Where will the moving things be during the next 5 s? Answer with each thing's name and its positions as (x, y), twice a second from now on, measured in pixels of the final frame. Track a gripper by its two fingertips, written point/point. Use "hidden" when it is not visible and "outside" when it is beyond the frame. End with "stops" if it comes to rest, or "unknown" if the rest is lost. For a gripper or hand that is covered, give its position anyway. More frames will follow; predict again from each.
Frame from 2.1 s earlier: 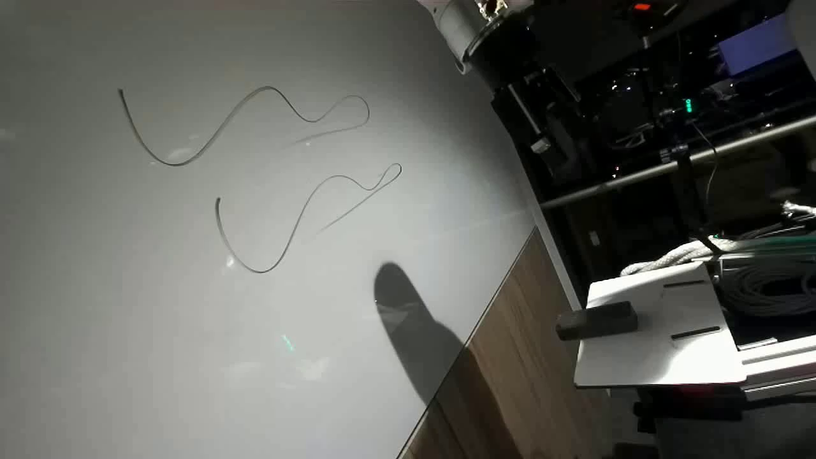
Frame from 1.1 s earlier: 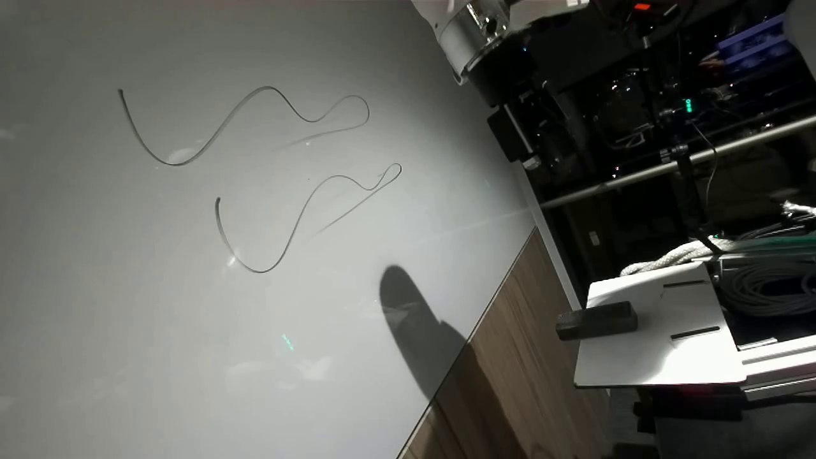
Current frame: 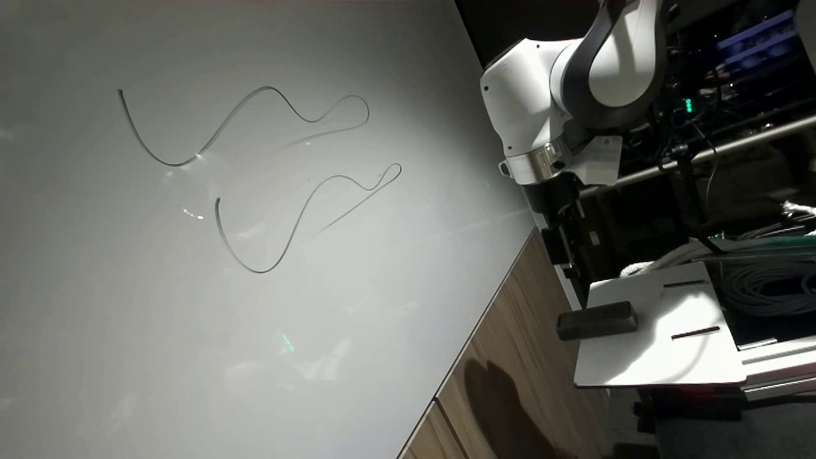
black whiteboard eraser: (597, 320) (597, 320) (597, 320) (597, 320) (595, 320) (593, 320) (545, 296) (428, 237) (300, 166) (187, 109) (141, 117)
gripper: (579, 246)/(574, 276) (596, 277)/(596, 309) (604, 289)/(606, 323) (596, 297)/(597, 331) (595, 298)/(596, 332) (600, 309)/(600, 329) (571, 306)/(571, 326) (452, 243)/(445, 261) (314, 155)/(293, 170) (188, 89)/(152, 103) (158, 112)/(117, 128)

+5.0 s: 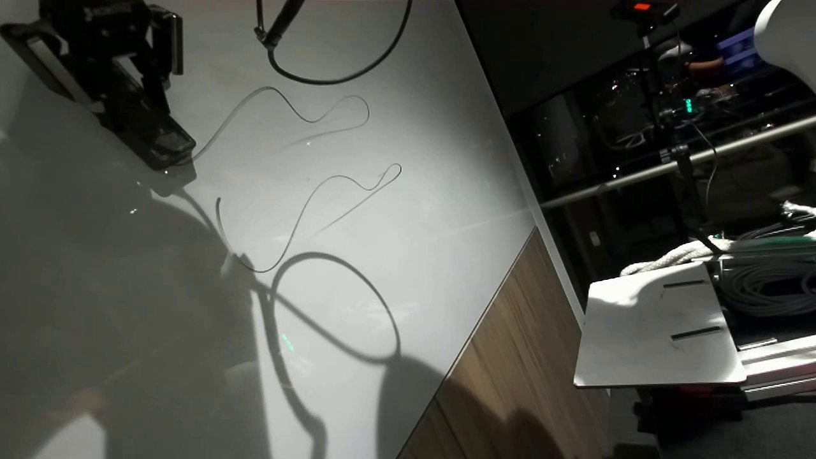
black whiteboard eraser: (141, 117) (194, 127) (293, 124) (362, 115) (381, 114) (376, 110) (371, 106) (366, 105) (327, 123) (279, 133) (276, 118)
gripper: (158, 112)/(117, 128) (204, 123)/(169, 138) (309, 119)/(287, 135) (381, 110)/(364, 123) (382, 106)/(364, 116) (367, 84)/(349, 93) (378, 102)/(364, 114) (375, 100)/(363, 113) (340, 118)/(325, 131) (280, 137)/(260, 154) (268, 98)/(248, 114)

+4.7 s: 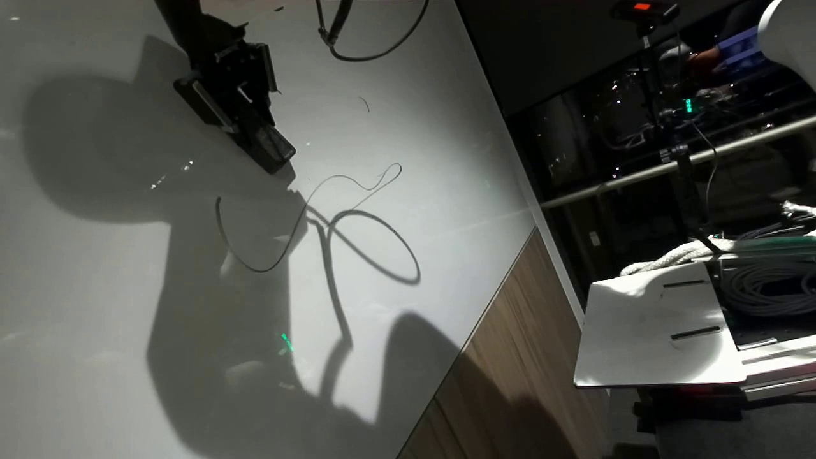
black whiteboard eraser: (258, 133) (293, 105) (337, 88) (376, 105) (396, 112) (375, 88) (354, 63) (364, 82) (396, 129) (373, 156) (329, 190)
gripper: (267, 127)/(247, 145) (283, 79)/(265, 93) (347, 84)/(331, 97) (400, 96)/(387, 108) (411, 127)/(398, 139) (387, 110)/(374, 124) (351, 46)/(338, 61) (375, 87)/(363, 101) (414, 138)/(403, 151) (382, 148)/(368, 162) (340, 185)/(323, 202)

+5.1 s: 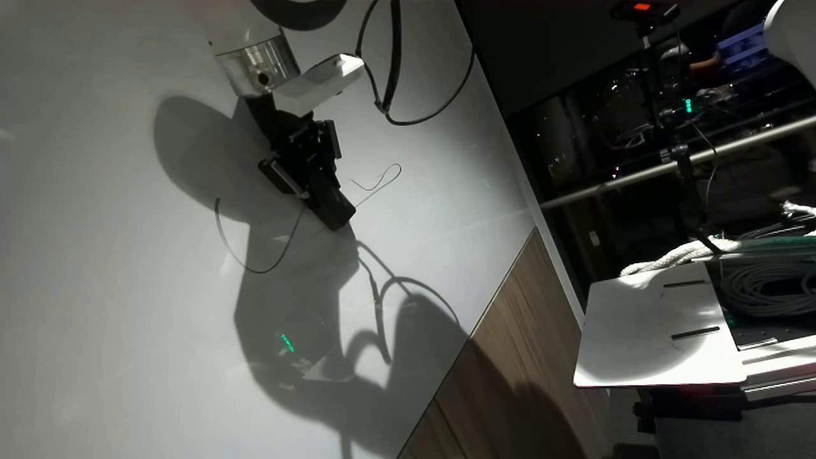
black whiteboard eraser: (323, 195) (230, 223) (230, 197) (237, 168) (243, 148) (248, 184) (252, 249) (270, 247) (324, 215) (382, 174) (404, 146)
gripper: (332, 190)/(315, 208) (245, 217)/(215, 238) (205, 195)/(169, 214) (221, 184)/(185, 198) (261, 136)/(234, 147) (264, 168)/(237, 182) (264, 246)/(237, 269) (277, 244)/(252, 266) (332, 206)/(316, 225) (388, 170)/(376, 185) (414, 138)/(401, 150)

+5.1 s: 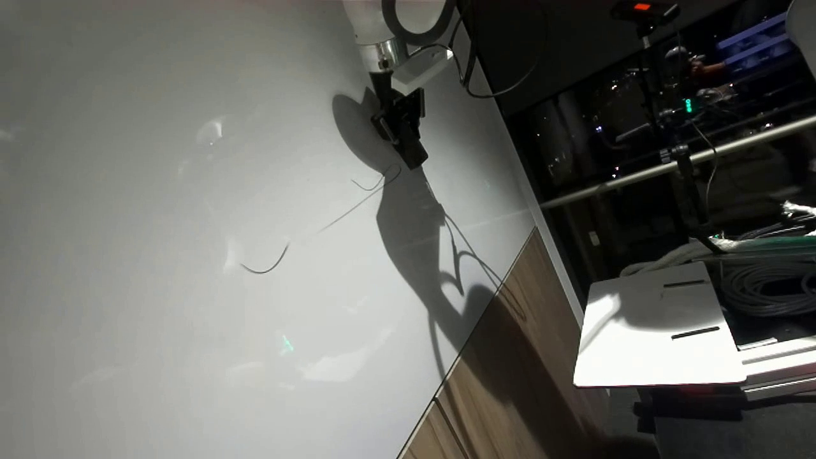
black whiteboard eraser: (407, 143) (393, 166) (365, 159) (365, 171) (372, 181) (400, 160) (392, 145) (383, 146) (375, 146) (371, 147) (382, 150)
gripper: (414, 140)/(400, 152) (403, 166)/(388, 177) (367, 149)/(351, 163) (349, 160)/(334, 176) (379, 176)/(366, 192) (409, 152)/(397, 166) (396, 140)/(384, 154) (362, 126)/(348, 139) (365, 132)/(351, 145) (383, 145)/(370, 158) (401, 154)/(390, 167)

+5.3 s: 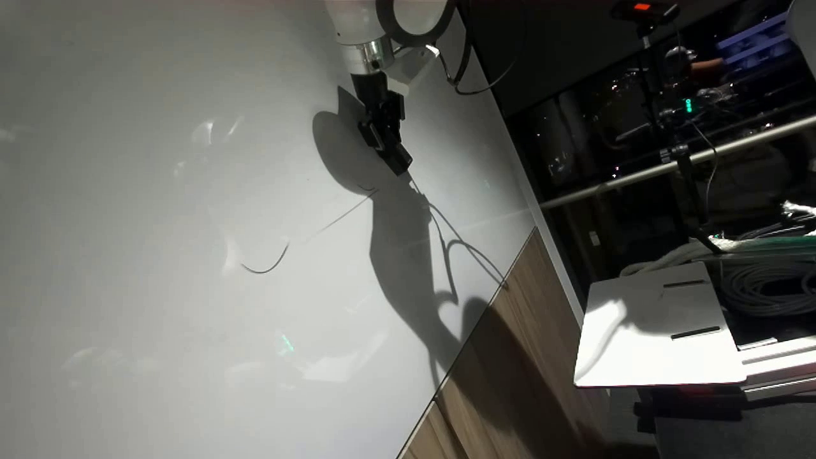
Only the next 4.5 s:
black whiteboard eraser: (389, 152) (382, 139) (366, 166) (341, 185) (333, 188) (326, 191) (302, 210) (279, 228) (244, 252) (230, 265)
gripper: (395, 144)/(385, 158) (385, 130)/(376, 145) (372, 155)/(362, 171) (345, 174)/(336, 194) (331, 160)/(323, 180) (334, 181)/(326, 203) (335, 189)/(329, 211) (298, 205)/(289, 229) (249, 238)/(234, 268) (233, 248)/(215, 280)

